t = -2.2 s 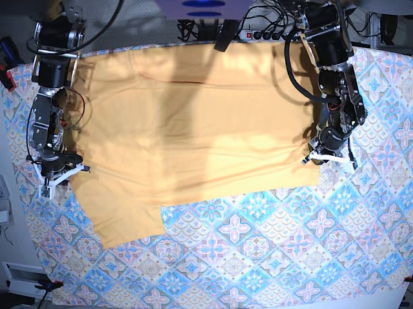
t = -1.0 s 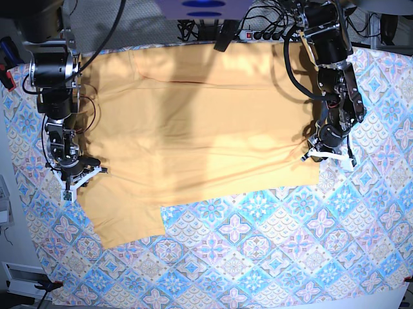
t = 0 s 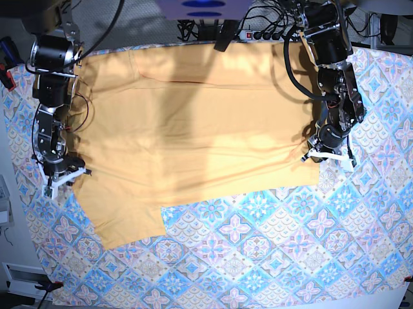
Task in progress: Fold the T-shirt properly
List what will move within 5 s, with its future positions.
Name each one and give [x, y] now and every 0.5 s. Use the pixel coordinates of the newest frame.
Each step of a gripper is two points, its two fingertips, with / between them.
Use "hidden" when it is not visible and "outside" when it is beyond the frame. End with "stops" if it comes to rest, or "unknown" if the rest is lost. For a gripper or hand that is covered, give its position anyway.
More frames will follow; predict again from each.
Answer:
yellow T-shirt: [185, 129] [185, 129] [185, 129] [185, 129] [185, 129] [185, 129] [185, 129] [185, 128] [185, 127] [185, 122] [183, 114]
robot's left gripper: [310, 156]/[310, 156] [310, 156]/[310, 156] [310, 156]/[309, 156] [310, 156]/[309, 156] [310, 156]/[310, 156] [310, 156]/[310, 156] [310, 154]/[309, 154] [308, 155]/[307, 156] [308, 149]/[308, 150] [315, 146]/[315, 146] [323, 132]/[322, 133]
robot's right gripper: [74, 176]/[66, 173] [87, 184]/[69, 180] [89, 177]/[76, 174] [90, 175]/[88, 175] [77, 171]/[76, 171] [87, 180]/[73, 177] [83, 188]/[67, 183] [89, 176]/[80, 175] [93, 172]/[91, 172] [72, 171]/[70, 171] [64, 173]/[63, 173]

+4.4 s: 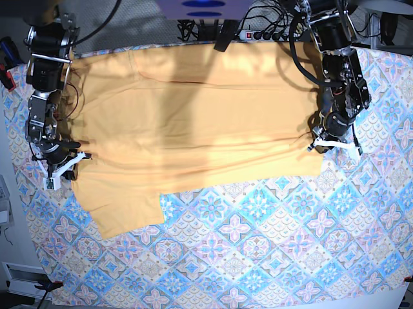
yellow T-shirt: [185, 124] [183, 115] [181, 109] [179, 105] [177, 101] [176, 101] [176, 99] [176, 98] [177, 97] stops
robot's left gripper: [314, 147]/[314, 147] [319, 136]/[319, 136] [329, 123]/[329, 123] [328, 110]/[327, 111] [326, 98]/[326, 98] [324, 90]/[323, 90] [322, 78]/[321, 78] [321, 74]/[320, 75] [321, 75]/[320, 76] [323, 75]/[323, 76] [324, 79]/[323, 80]
robot's right gripper: [75, 171]/[74, 171] [64, 174]/[63, 174] [58, 161]/[56, 161] [59, 151]/[58, 151] [60, 148]/[58, 148] [60, 148]/[58, 148] [60, 148]/[59, 148] [63, 137]/[61, 137] [61, 129]/[59, 129] [46, 135]/[36, 133] [88, 163]/[74, 164]

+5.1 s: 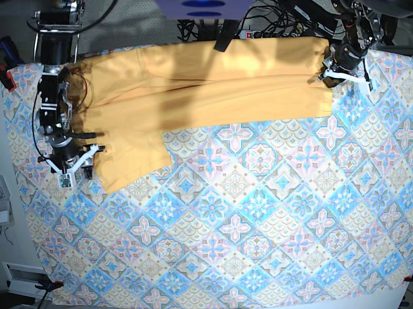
robot's right gripper: [91, 169]/[77, 170] [100, 167]/[88, 168] [101, 162]/[100, 162] [84, 163]/[84, 163] [73, 139]/[72, 139] [70, 110]/[70, 110] [76, 126]/[61, 128] [90, 123]/[77, 125] [85, 116]/[85, 116] [77, 109]/[76, 109] [81, 105]/[70, 106]

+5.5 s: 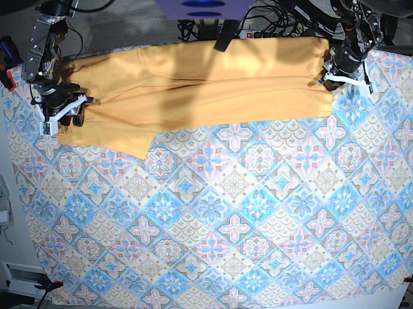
yellow T-shirt: [182, 90] [182, 90] [182, 90] [182, 90] [182, 90] [183, 90] [186, 89] [190, 87] stops
robot's left gripper: [323, 84]/[323, 84] [323, 84]/[323, 84] [323, 84]/[323, 84] [323, 84]/[323, 84] [323, 84]/[322, 84] [323, 84]/[322, 84] [323, 84]/[322, 84] [323, 84]/[322, 84] [323, 84]/[322, 84] [323, 83]/[323, 84] [331, 77]/[322, 83]
robot's right gripper: [84, 114]/[73, 114] [90, 108]/[90, 108] [82, 108]/[82, 108] [88, 116]/[78, 116] [93, 115]/[78, 114] [91, 115]/[90, 115] [78, 107]/[77, 107] [62, 95]/[61, 95] [79, 96]/[66, 97] [93, 103]/[80, 106] [148, 86]/[135, 94]

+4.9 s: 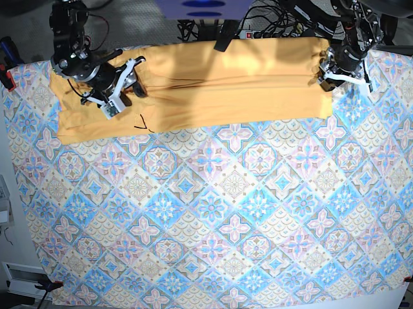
yellow T-shirt: [190, 87] [190, 87] [190, 87] [190, 87] [190, 87] [189, 87] [188, 87] [193, 88] [197, 91] [183, 91] [174, 91]
robot's left gripper: [327, 78]/[319, 84] [339, 81]/[330, 86] [335, 84]/[326, 90] [326, 81]/[318, 85] [322, 81]/[315, 84] [319, 80]/[315, 82] [312, 78]/[310, 79] [327, 93]/[325, 93] [329, 106]/[328, 107] [269, 104]/[268, 103] [232, 104]/[230, 103]
robot's right gripper: [143, 88]/[131, 96] [151, 88]/[139, 97] [151, 90]/[139, 98] [151, 94]/[139, 103] stops

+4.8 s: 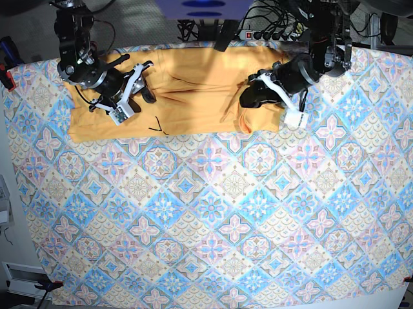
robot's left gripper: [241, 97]/[239, 96] [227, 99]/[226, 99] [218, 94]/[208, 90] [260, 93]/[250, 90] [269, 97]/[259, 95] [269, 94]/[259, 92] [269, 90]/[260, 89] [268, 90]/[259, 89] [241, 81]/[239, 81] [219, 71]/[218, 70] [225, 64]/[220, 59]

